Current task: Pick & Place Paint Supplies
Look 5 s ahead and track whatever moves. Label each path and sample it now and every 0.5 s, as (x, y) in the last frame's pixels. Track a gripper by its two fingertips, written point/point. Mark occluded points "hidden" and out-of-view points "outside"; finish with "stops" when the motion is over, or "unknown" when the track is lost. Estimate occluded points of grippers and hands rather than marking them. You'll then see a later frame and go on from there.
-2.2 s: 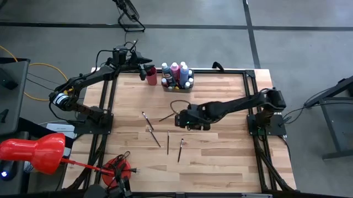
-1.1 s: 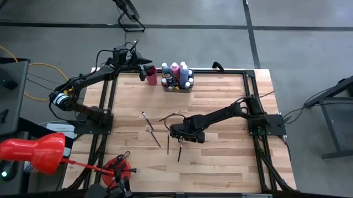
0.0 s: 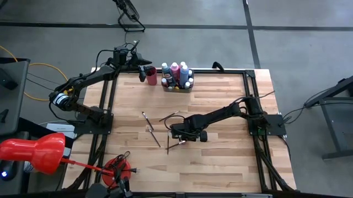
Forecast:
black paintbrush: (176, 145) (185, 151) (187, 152) (186, 153) (186, 153) (186, 153) (187, 155) (183, 138) hidden hidden hidden
robot's left gripper: (152, 63)/(154, 68) (152, 63)/(154, 68) (152, 64)/(154, 69) (152, 65)/(154, 69) (152, 65)/(154, 69) (152, 66)/(154, 70) (152, 66)/(154, 70) (154, 69)/(155, 73) (161, 77)/(160, 82) (168, 83)/(166, 87) (171, 85)/(169, 89)
robot's right gripper: (185, 142)/(187, 142) (187, 140)/(187, 140) (187, 138)/(187, 138) (183, 141)/(189, 141) (183, 143)/(190, 144) (186, 146)/(189, 146) (186, 146)/(186, 146) (184, 129)/(184, 129) (181, 99)/(181, 99) (173, 87)/(173, 87) (171, 84)/(171, 84)

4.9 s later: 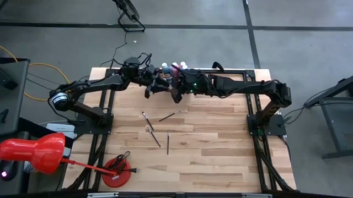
robot's left gripper: (170, 85)/(169, 89) (171, 82)/(170, 87) (170, 84)/(170, 84) (164, 73)/(164, 73) (151, 60)/(151, 61) (148, 60)/(149, 62) (148, 62)/(150, 67) (146, 66)/(148, 71) (153, 73)/(155, 79) (156, 77)/(158, 82) (166, 79)/(168, 84)
robot's right gripper: (171, 84)/(171, 84) (170, 84)/(170, 84) (170, 83)/(170, 83) (175, 74)/(178, 72) (177, 76)/(182, 72) (181, 76)/(187, 74) (185, 82)/(192, 80) (202, 102)/(207, 98) (210, 118)/(209, 114) (220, 116)/(217, 112) (224, 114)/(222, 109)

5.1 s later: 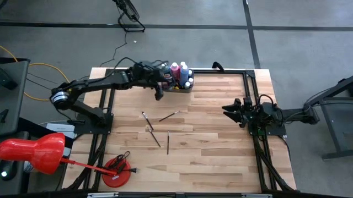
black paintbrush: (169, 116) (169, 116) (169, 116) (169, 116) (169, 116) (169, 116) (169, 114) (168, 109) (163, 85) (155, 70) (152, 69)
robot's left gripper: (169, 81)/(170, 87) (174, 91)/(175, 97) (176, 96)/(178, 101) (177, 104)/(179, 110) (178, 106)/(179, 112) (178, 109)/(179, 113) (178, 113)/(178, 114) (180, 108)/(180, 108) (174, 82)/(174, 82) (165, 66)/(165, 66) (157, 60)/(157, 60)

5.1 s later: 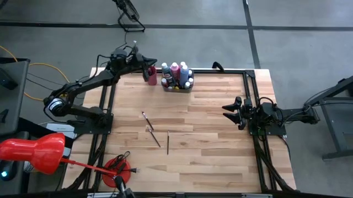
robot's left gripper: (157, 60)/(157, 60) (151, 61)/(151, 61) (151, 61)/(152, 64) (151, 74)/(152, 79) (142, 107)/(140, 113) (142, 108)/(144, 111) (140, 104)/(145, 106) (139, 110)/(144, 110) (141, 113)/(146, 112) (140, 114)/(142, 113) (141, 113)/(141, 113)

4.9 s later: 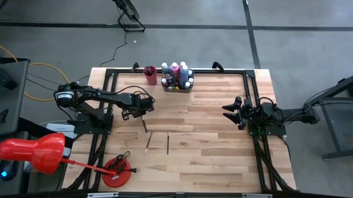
thick black paintbrush: (144, 123) (145, 116) (147, 94) (151, 73) (152, 67) (151, 70) (151, 73) stops
black paintbrush: (149, 142) (152, 138) (152, 132) (150, 127) (148, 123) (147, 120) stops
robot's left gripper: (141, 114)/(141, 114) (145, 106)/(145, 106) (153, 87)/(153, 87) (155, 60)/(155, 60) (155, 56)/(155, 56) (152, 59)/(153, 60) (150, 59)/(153, 63) (147, 63)/(150, 67) (142, 60)/(150, 65) (141, 68)/(148, 67) (145, 74)/(151, 72)

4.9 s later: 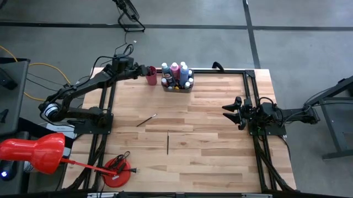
black paintbrush: (147, 120) (147, 120) (147, 120) (147, 120) (147, 120) (147, 120) (147, 120) (147, 120) (146, 116) (146, 113) hidden
robot's left gripper: (144, 72)/(150, 70) (154, 81)/(157, 87) (149, 99)/(152, 108) (151, 108)/(154, 116) (155, 109)/(158, 118) (153, 111)/(156, 119) (154, 113)/(156, 118) (154, 115)/(154, 116) (154, 116)/(154, 116) (158, 107)/(158, 107) (162, 74)/(162, 74)

